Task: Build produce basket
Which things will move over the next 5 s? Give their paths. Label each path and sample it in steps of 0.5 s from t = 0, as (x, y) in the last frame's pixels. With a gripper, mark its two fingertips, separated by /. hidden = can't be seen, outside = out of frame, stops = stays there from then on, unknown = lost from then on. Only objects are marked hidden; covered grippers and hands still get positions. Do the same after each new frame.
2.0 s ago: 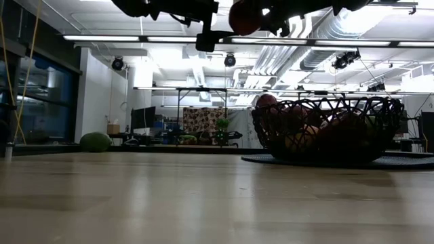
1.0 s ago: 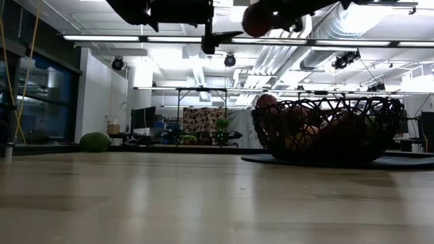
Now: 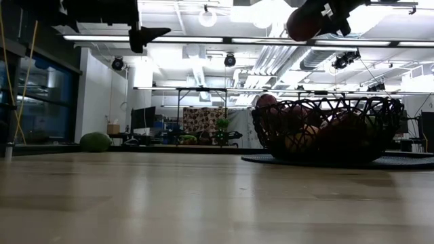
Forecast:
round red fruit: (304, 24) (315, 77) (304, 107) (301, 115) stops
robot's left gripper: (171, 30)/outside (173, 36)/(178, 10) (172, 37)/(178, 13) (172, 37)/(178, 12) (172, 37)/(178, 11) (172, 37)/(178, 11) (174, 32)/(179, 5) (179, 12)/outside (141, 59)/(161, 49) (94, 106)/(115, 116) (94, 124)/(116, 137)
robot's right gripper: (293, 21)/(303, 35) (300, 71)/(314, 87) (292, 112)/(308, 117) (293, 121)/(306, 123) (294, 122)/(311, 126) (295, 77)/(308, 91) outside/(275, 24) outside/(248, 16) outside/(249, 19) outside/(250, 23) outside/(250, 24)

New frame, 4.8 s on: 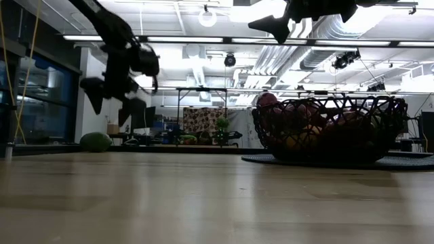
robot's left gripper: (98, 114)/(120, 126) (93, 126)/(114, 140) (91, 125)/(111, 141) (89, 131)/(112, 142) (97, 137)/(109, 143) (96, 126)/(96, 126) (96, 123)/(96, 123) (109, 142)/(109, 142) (126, 113)/(126, 113) (112, 116)/(112, 116) (109, 120)/(109, 120)
robot's right gripper: outside/(250, 23) outside/(250, 24) (261, 3)/(253, 33) (261, 4)/(254, 36) (261, 5)/(254, 37) (261, 5)/(254, 37) (262, 10)/(256, 42) (262, 9)/(257, 42) (262, 10)/(257, 42) (258, 15)/(257, 46) (259, 16)/(257, 47)

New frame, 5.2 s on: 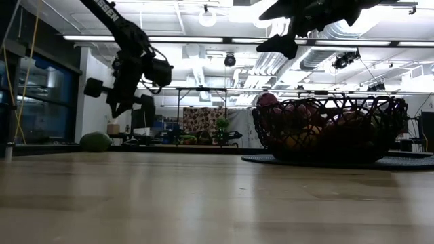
green avocado: (96, 142) (96, 142) (95, 142) (94, 142) (94, 142) (95, 142) (95, 142) (98, 142) (99, 142) (102, 141) (108, 141)
robot's left gripper: (112, 117)/(112, 117) (94, 123)/(94, 123) (98, 140)/(98, 140) (115, 113)/(115, 113) (100, 109)/(101, 109) (90, 113)/(93, 114) (93, 126)/(93, 126) (86, 136)/(86, 136) (101, 106)/(101, 106) (93, 125)/(93, 125) (93, 148)/(93, 148)
robot's right gripper: (260, 19)/(257, 47) (265, 25)/(262, 54) (267, 24)/(264, 56) (267, 25)/(264, 56) (266, 23)/(263, 54) (265, 24)/(263, 55) (266, 25)/(264, 56) (269, 28)/(267, 60) (267, 28)/(265, 58) (264, 28)/(265, 59) (269, 28)/(269, 62)

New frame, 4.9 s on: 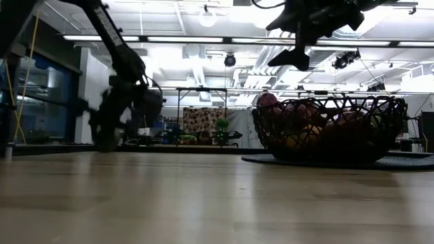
green avocado: (106, 141) (116, 142) (126, 143) (127, 143) (126, 143) (124, 143) (122, 143) stops
robot's left gripper: (93, 136)/(93, 136) (130, 131)/(130, 131) (150, 86)/(152, 86) (120, 105)/(139, 109) (122, 118)/(141, 123) (122, 132)/(136, 136) (124, 132)/(133, 137) (122, 130)/(138, 133) (118, 125)/(136, 130) (108, 122)/(130, 128) (113, 117)/(135, 122)

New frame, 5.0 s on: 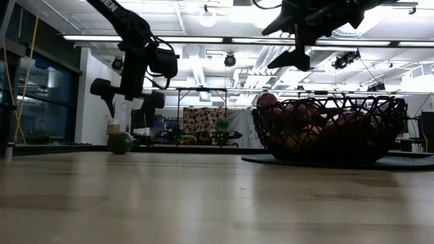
green avocado: (120, 143) (120, 143) (120, 143) (125, 143) (130, 143) (135, 136) (183, 49) hidden hidden hidden (309, 37)
robot's left gripper: (113, 117)/(135, 122) (110, 120)/(132, 123) (113, 128)/(135, 130) (113, 139)/(135, 142) (116, 148)/(139, 151) (121, 147)/(140, 150) (181, 73)/(194, 64) outside outside outside (315, 39)/(327, 20)
robot's right gripper: (264, 35)/(268, 65) (264, 35)/(268, 65) (264, 34)/(268, 65) (264, 34)/(268, 65) (263, 36)/(268, 65) (263, 37)/(268, 66) (269, 3)/(271, 30) outside/(267, 21) outside/(270, 17) outside outside

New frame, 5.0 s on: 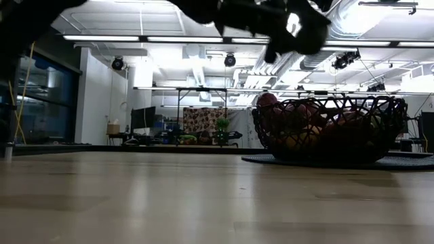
green avocado: (309, 37) (313, 57) (318, 76) (322, 99) (325, 108) stops
robot's left gripper: (315, 39)/(327, 20) (330, 88)/(345, 74) (327, 85)/(343, 73) (321, 92)/(342, 78) (288, 58)/(305, 45) (248, 14)/outside outside outside outside outside outside
robot's right gripper: outside outside outside outside outside outside outside stops

